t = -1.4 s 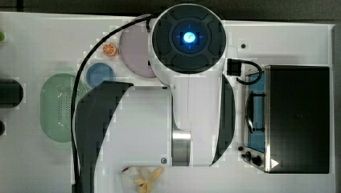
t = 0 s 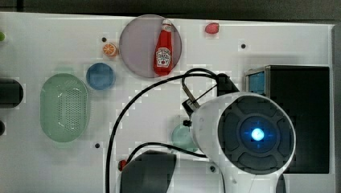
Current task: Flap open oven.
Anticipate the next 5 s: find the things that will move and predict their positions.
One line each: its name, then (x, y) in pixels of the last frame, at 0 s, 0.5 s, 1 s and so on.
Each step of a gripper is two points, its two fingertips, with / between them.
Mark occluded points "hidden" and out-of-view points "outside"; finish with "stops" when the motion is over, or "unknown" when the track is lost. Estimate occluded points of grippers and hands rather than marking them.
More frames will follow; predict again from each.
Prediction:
blue oven door with black handle: (256, 111) (256, 111) (256, 111) (256, 111) (256, 111) (256, 111) (255, 111) (242, 111) (233, 111) (229, 110) (226, 110)
robot gripper: (223, 117)/(239, 127) (279, 125)/(289, 139) (302, 123)/(308, 138) (295, 114)/(299, 129) (280, 109)/(282, 124) (265, 105)/(266, 118) (249, 100)/(249, 113) (235, 97)/(236, 109) (223, 95)/(223, 107) (212, 95)/(214, 106) (203, 94)/(205, 104)

